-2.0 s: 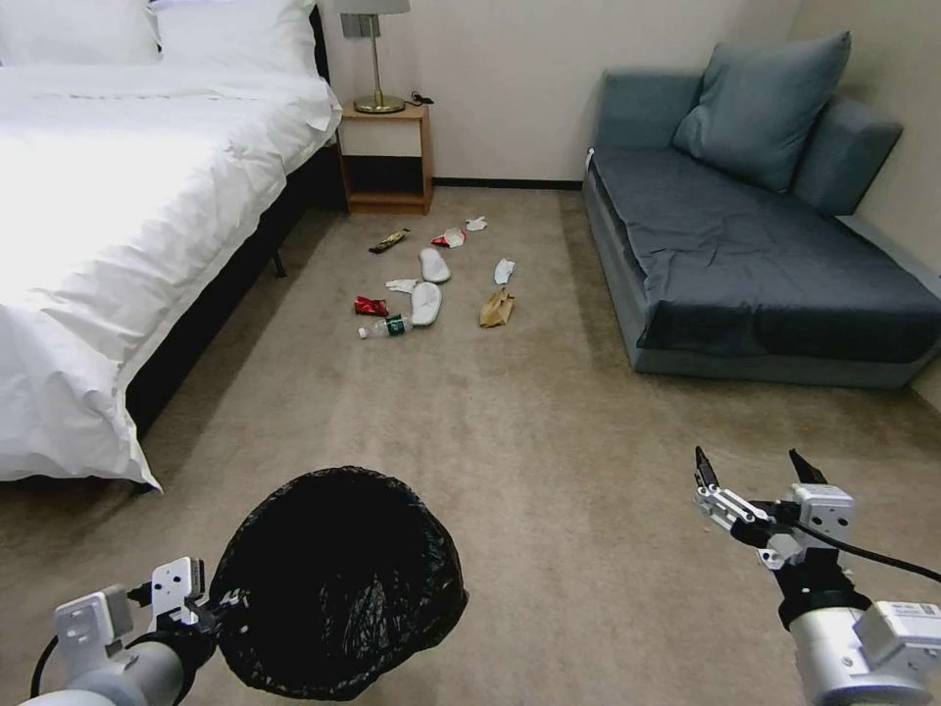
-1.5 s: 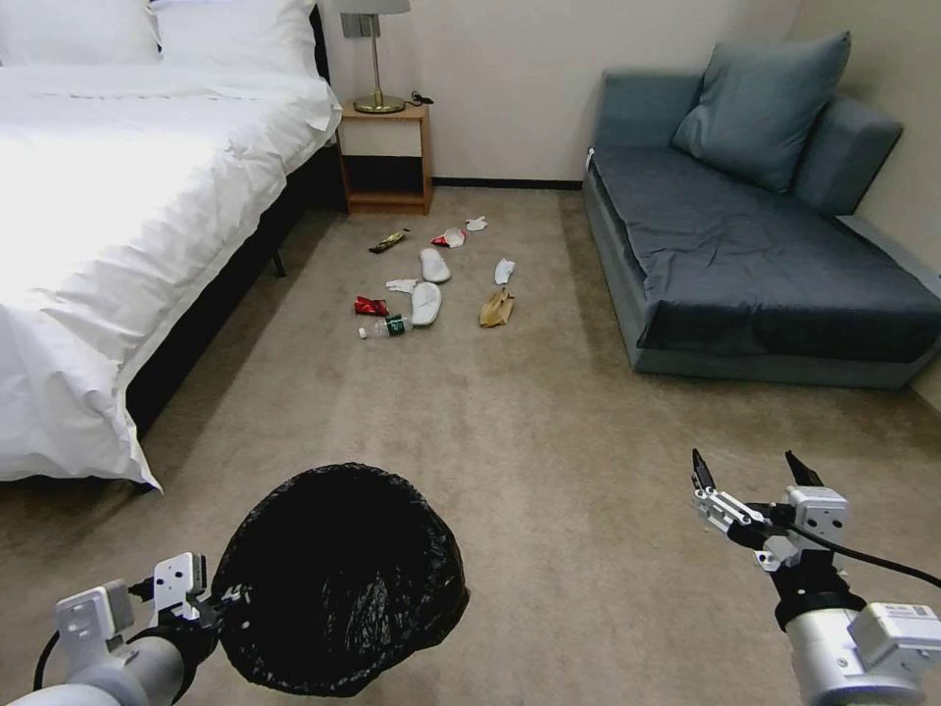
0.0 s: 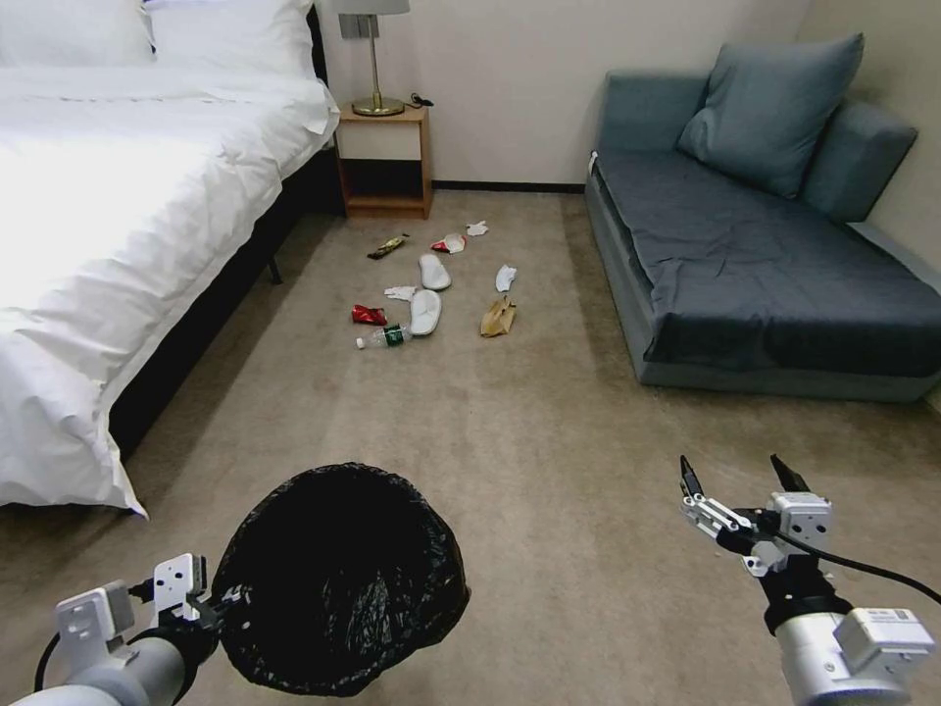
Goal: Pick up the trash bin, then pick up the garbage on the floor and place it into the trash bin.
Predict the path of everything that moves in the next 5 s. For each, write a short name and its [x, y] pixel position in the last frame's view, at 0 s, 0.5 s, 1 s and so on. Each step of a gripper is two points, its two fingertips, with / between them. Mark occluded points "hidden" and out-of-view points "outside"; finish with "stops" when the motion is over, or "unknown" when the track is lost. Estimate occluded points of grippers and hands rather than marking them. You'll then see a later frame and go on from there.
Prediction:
brown paper bag: [498, 318] [499, 326] [500, 334] [501, 344] [503, 354] [504, 368] [507, 381] [507, 400] [509, 422] [524, 449] [556, 485]
white slipper: [425, 313] [424, 321] [423, 328] [423, 337] [422, 349] [421, 362] [422, 374] [418, 393] [415, 414] [425, 438] [451, 466]
plastic bottle with green label: [384, 338] [382, 347] [381, 356] [379, 366] [378, 379] [375, 394] [373, 407] [368, 429] [363, 454] hidden hidden
robot's right gripper: [773, 462]/[683, 461] [770, 464]/[681, 463] [764, 468]/[677, 467] [744, 480]/[664, 479] [712, 495]/[640, 499] [687, 504]/[620, 514] [679, 501]/[614, 511] stops

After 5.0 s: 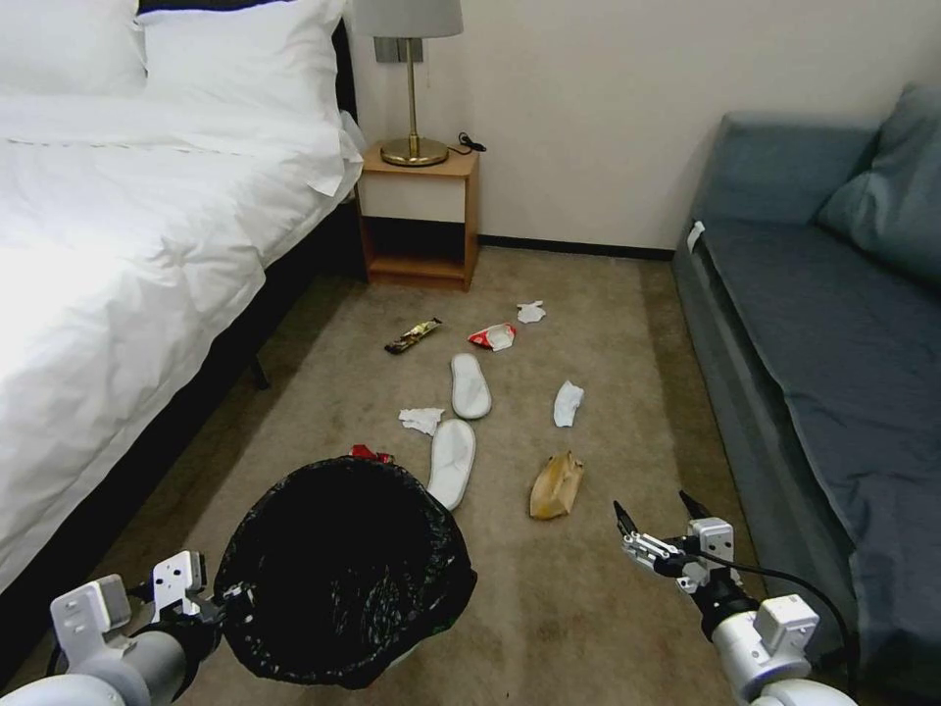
trash bin with black liner: [346, 571] [337, 559] [321, 522] [311, 499] [313, 478] [319, 480] [315, 477] [323, 478] [331, 480] [343, 509] [353, 521]
brown paper bag: [556, 485] [563, 519] [570, 556] [570, 556] [570, 556] [570, 555] [569, 552] [581, 516] [594, 481] [601, 331] [523, 328]
white slipper: [451, 466] [451, 493] [450, 528] stops
robot's left gripper: [258, 584]/[259, 584] [251, 575]/[252, 575] [235, 544]/[236, 544] [222, 517]/[223, 517] [228, 498]/[229, 497] [230, 498]/[231, 498] [228, 496]/[228, 496] [233, 496]/[234, 495] [243, 493]/[244, 493] [258, 517]/[259, 517] [269, 523]/[270, 522]
robot's right gripper: [681, 497]/[616, 505] [679, 501]/[614, 510] [674, 492]/[614, 497] [632, 512]/[585, 513] [591, 535]/[551, 519] [597, 550]/[556, 534] [582, 555]/[554, 546] [581, 549]/[577, 548] [590, 497]/[589, 497] [597, 334]/[597, 334] [524, 331]/[524, 331]

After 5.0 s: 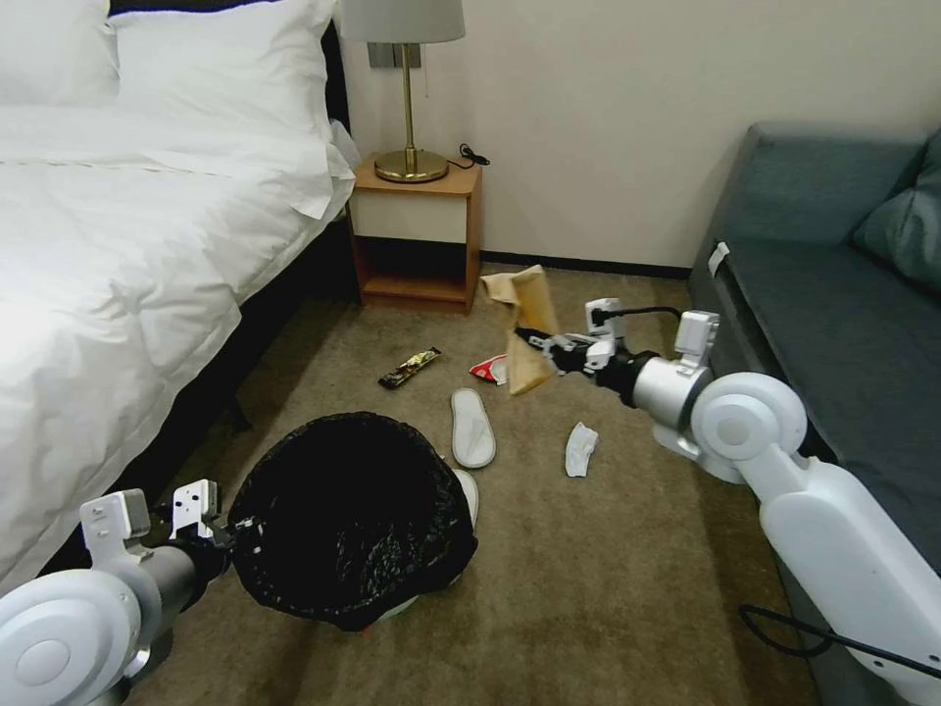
trash bin with black liner: [353, 521] [369, 525] [394, 517] [401, 489] [392, 476] [368, 453] [349, 432] [327, 415] [320, 403] [312, 396] [304, 391]
brown paper bag: [523, 328] [459, 343] [412, 385] [386, 435] [392, 510] [379, 487] [361, 467] [341, 451] [337, 441] [333, 434] [327, 429]
robot's left gripper: [269, 523]/[270, 522] [289, 522]/[290, 521] [319, 508]/[319, 508] [328, 480]/[328, 479] [317, 473]/[317, 472] [288, 453]/[289, 453] [270, 440]/[271, 440] [248, 419]/[248, 418] [244, 407]/[244, 407] [228, 395]/[229, 394] [223, 391]/[224, 391]
robot's right gripper: [524, 331]/[524, 331] [453, 345]/[453, 345] [415, 386]/[415, 386] [387, 413]/[380, 418] [400, 385]/[363, 405] [512, 300]/[465, 313] [559, 401]/[518, 412] [581, 458]/[541, 471] [521, 478]/[486, 491] [485, 502]/[455, 505] [481, 529]/[453, 520]

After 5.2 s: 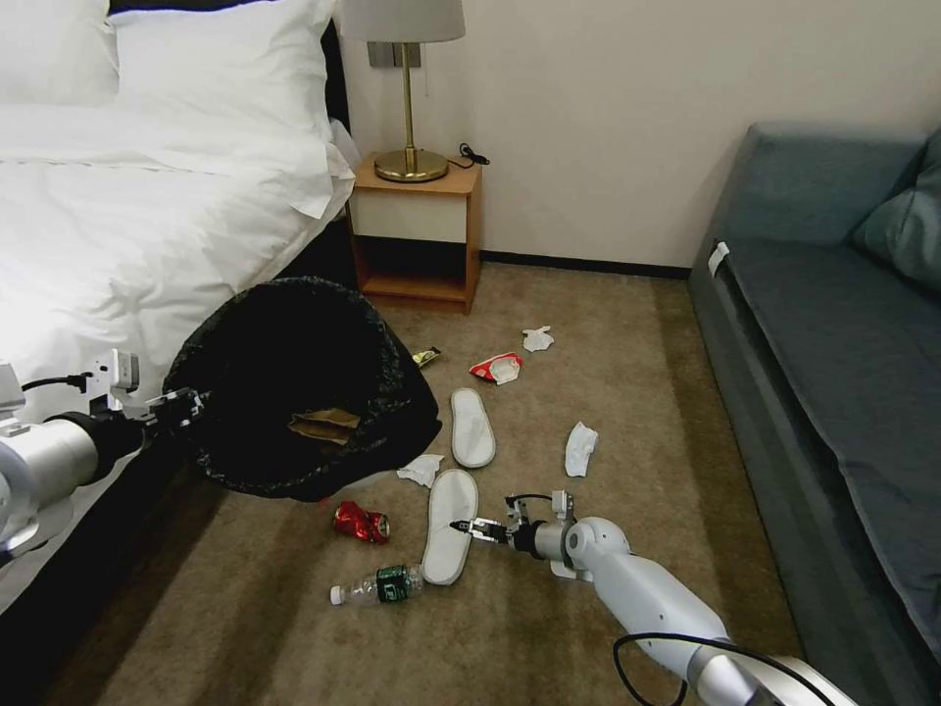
trash bin with black liner: [301, 388] [308, 393] [314, 397] [321, 402] [319, 400] [319, 401] [317, 400] [308, 393] [331, 419] [354, 444] [377, 464]
brown paper bag: [325, 427] [332, 430] [340, 434] [347, 438] [346, 437] [346, 437] [342, 435] [331, 429] [349, 454] [367, 480] [384, 502]
white slipper: [450, 528] [449, 528] [449, 527] [448, 527] [440, 522] [438, 517] [452, 500] [487, 453] [535, 364] [582, 274] [579, 238]
robot's left gripper: [221, 393]/[221, 393] [233, 400]/[234, 399] [240, 400]/[241, 400] [246, 398]/[247, 398] [244, 398]/[245, 398] [244, 399]/[245, 399] [245, 400]/[246, 400] [222, 389]/[222, 389] [230, 406]/[231, 406] [259, 427]/[260, 427] [309, 454]/[310, 454]
robot's right gripper: [483, 537]/[453, 526] [479, 543]/[450, 530] [475, 543]/[445, 530] [468, 546]/[439, 534] [456, 546]/[439, 539] [451, 538]/[450, 538] [463, 522]/[463, 522] [496, 487]/[496, 487] [545, 425]/[545, 425] [618, 322]/[618, 322] [591, 273]/[590, 273]

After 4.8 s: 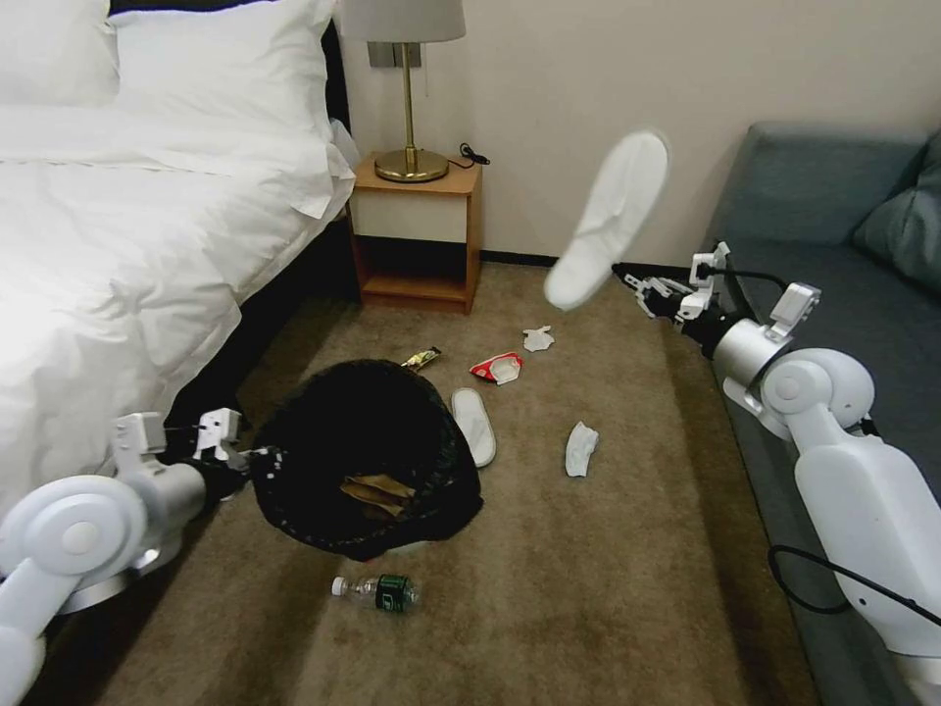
trash bin with black liner: [368, 459] [391, 471] [407, 472] [407, 472] [411, 468] [404, 458] [376, 434] [338, 402] [340, 397] [331, 406] [321, 445]
brown paper bag: [378, 496] [394, 510] [406, 510] [404, 510] [406, 507] [400, 497] [376, 475] [346, 446] [348, 441] [337, 450] [326, 487]
white slipper: [610, 221] [532, 263] [466, 291] [435, 332] [428, 401] [415, 436] [388, 413] [350, 382] [353, 377] [344, 387] [338, 425]
robot's left gripper: [284, 445]/[285, 445] [320, 462]/[320, 461] [334, 459]/[335, 459] [335, 460]/[335, 460] [343, 455]/[344, 455] [335, 452]/[336, 452] [300, 430]/[301, 430] [265, 403]/[265, 403] [267, 398]/[267, 398] [255, 409]/[256, 409] [245, 445]/[246, 445]
robot's right gripper: [623, 276]/[623, 276] [552, 316]/[552, 316] [494, 344]/[494, 344] [470, 376]/[470, 377] [466, 389]/[453, 401] [509, 320]/[469, 343] [561, 361]/[522, 381] [551, 443]/[518, 470] [526, 462]/[498, 494] [553, 466]/[520, 493] [614, 443]/[568, 457]

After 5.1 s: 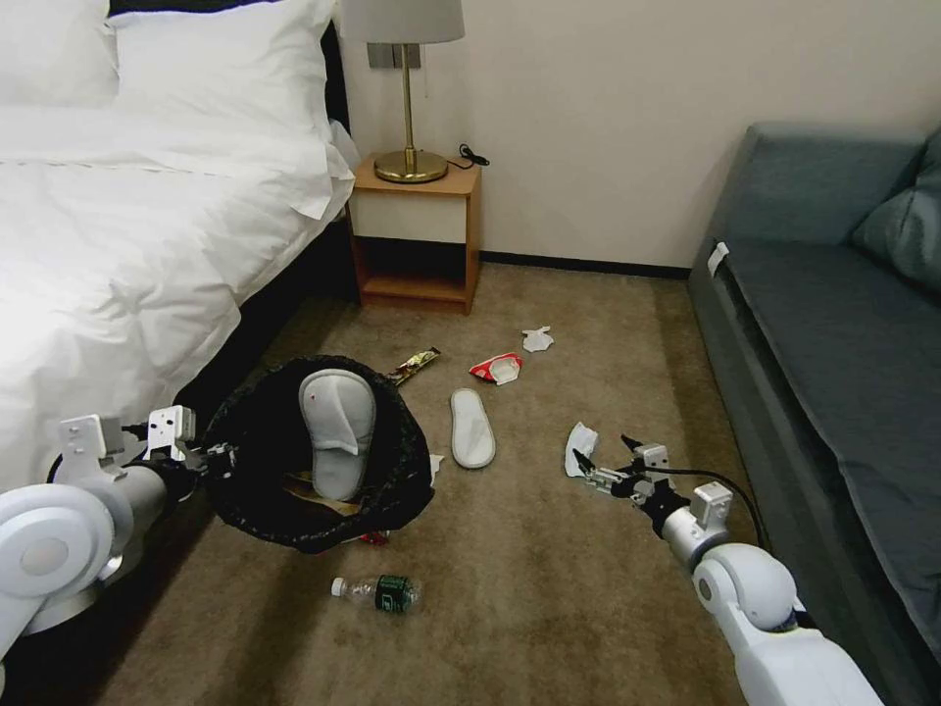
trash bin with black liner: [319, 453] [321, 472] [318, 466] [318, 465] [318, 463] [320, 461] [323, 461] [324, 446] [326, 438] [334, 438] [338, 434]
brown paper bag: [324, 494] [324, 509] [321, 505] [321, 502] [321, 501] [324, 500] [329, 499] [331, 486] [333, 478] [342, 478] [346, 475]
white slipper: [337, 432] [341, 450] [338, 446] [338, 444] [338, 442] [341, 440] [345, 439] [347, 425] [349, 417] [356, 418] [359, 415]
plastic bottle with green label: [376, 593] [376, 593] [376, 600] [374, 621] [384, 619] [414, 612] [451, 606] stops
robot's left gripper: [243, 446]/[244, 446] [242, 460]/[243, 460] [241, 460]/[242, 460] [241, 459]/[242, 459] [241, 457]/[241, 457] [244, 457]/[245, 457] [249, 453]/[250, 453] [248, 434]/[249, 434] [248, 431]/[248, 431] [259, 432]/[259, 432] [261, 428]/[262, 428]
robot's right gripper: [620, 441]/[573, 453] [651, 426]/[595, 434] [664, 429]/[606, 434] [641, 438]/[589, 451] [616, 451]/[571, 472] [600, 467]/[562, 495] [529, 490]/[508, 530] [485, 529]/[471, 571] [472, 559]/[453, 598] [488, 568]/[463, 603] [490, 582]/[465, 615]

